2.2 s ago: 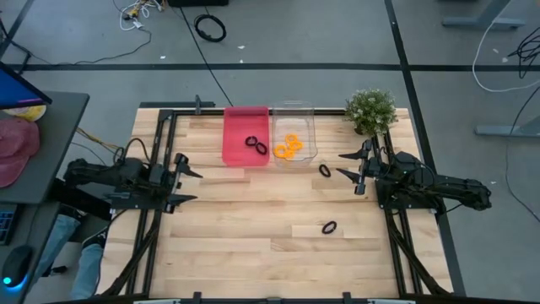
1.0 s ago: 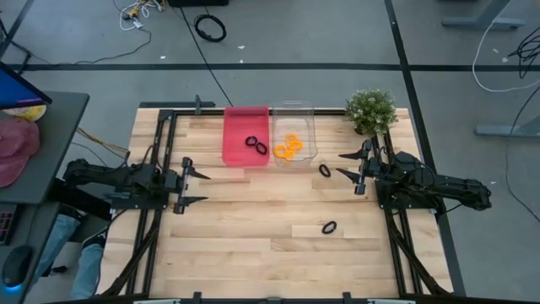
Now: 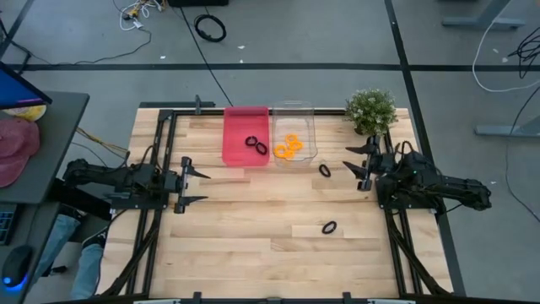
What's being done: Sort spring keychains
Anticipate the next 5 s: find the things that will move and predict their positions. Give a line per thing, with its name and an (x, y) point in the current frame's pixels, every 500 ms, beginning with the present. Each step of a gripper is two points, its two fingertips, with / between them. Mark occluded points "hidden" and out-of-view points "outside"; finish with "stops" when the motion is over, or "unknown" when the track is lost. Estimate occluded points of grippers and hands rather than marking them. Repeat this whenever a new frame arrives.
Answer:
robot's right gripper: (343, 161)/(345, 148) (352, 158)/(349, 148) (353, 155)/(348, 148) (408, 141)/(394, 134) (419, 141)/(404, 133) (441, 165)/(425, 151) (396, 166)/(380, 154) (366, 190)/(351, 176) (323, 186)/(320, 170) (333, 179)/(336, 167) (336, 177)/(342, 166)

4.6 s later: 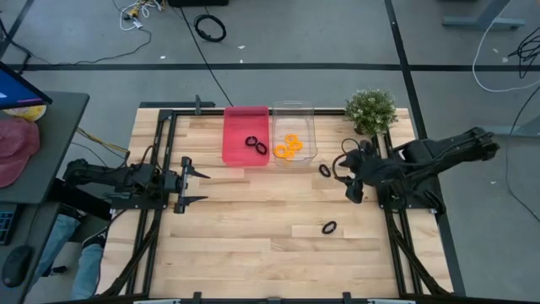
robot's right gripper: (337, 177)/(340, 165) (335, 176)/(341, 164) (326, 184)/(331, 173) (324, 183)/(327, 172) (325, 179)/(329, 168) (329, 172)/(335, 162) (328, 172)/(334, 163) (327, 172)/(333, 164) (322, 173)/(328, 165) (324, 174)/(329, 168) (326, 172)/(327, 172)

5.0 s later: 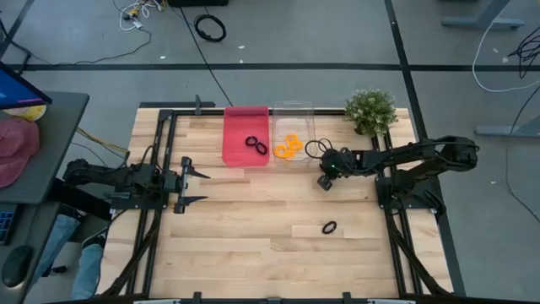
black spring keychain: hidden hidden (332, 169) (327, 165) (315, 159) (302, 152) (287, 145) (272, 136) (258, 120) (258, 110) (258, 109)
robot's right gripper: (326, 172)/(327, 172) (329, 174)/(329, 173) (335, 172)/(335, 172) (330, 169)/(330, 169) (317, 162)/(317, 162) (307, 157)/(307, 156) (296, 147)/(296, 147) (273, 141)/(274, 140) (258, 124)/(258, 124) (260, 115)/(260, 114) (260, 114)/(260, 114)

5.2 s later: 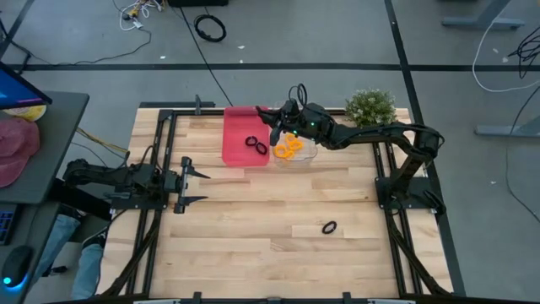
black spring keychain: (258, 109) (255, 110) (255, 110) (255, 111) (254, 119) (242, 149) (240, 155) stops
robot's right gripper: (260, 114)/(260, 114) (256, 115)/(257, 115) (255, 116)/(257, 113) (255, 117)/(258, 113) (254, 126)/(258, 119) (252, 131)/(258, 118) (267, 140)/(274, 130) (304, 162)/(309, 153) (317, 189)/(323, 179) (322, 204)/(327, 194) (326, 213)/(331, 202)

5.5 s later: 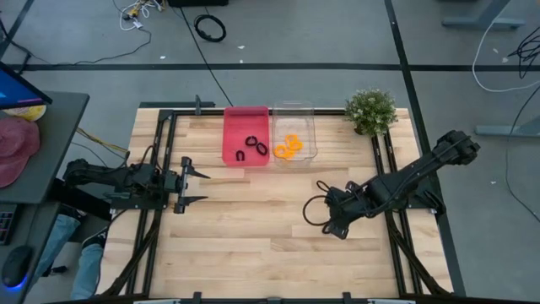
black spring keychain: (329, 227) (329, 227) hidden hidden hidden hidden (251, 179) (253, 155) (253, 149) (255, 144) (257, 140)
robot's right gripper: (332, 219)/(336, 208) (332, 234)/(332, 222) (332, 234)/(331, 222) (330, 233)/(329, 222) (329, 231)/(329, 230) (287, 220)/(287, 220) (251, 179)/(251, 179) (253, 149)/(253, 149) (253, 149)/(253, 148) (255, 145)/(255, 145) (257, 140)/(257, 140)

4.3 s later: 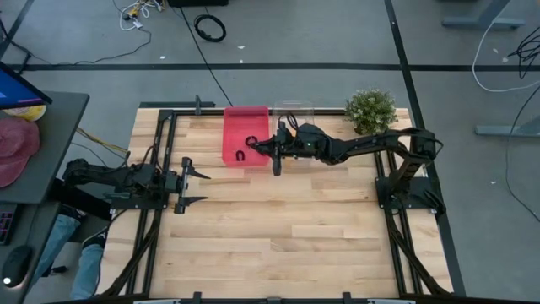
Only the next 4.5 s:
black spring keychain: (254, 146) (256, 142) (258, 136) (257, 131) (254, 141) (246, 149) stops
robot's right gripper: (254, 146)/(254, 146) (256, 142)/(256, 142) (259, 137)/(259, 137) (258, 132)/(259, 130) (256, 135)/(258, 128) (258, 131)/(262, 119) (273, 115)/(277, 101) (274, 113)/(277, 104) (271, 138)/(271, 126) (267, 156)/(267, 143)

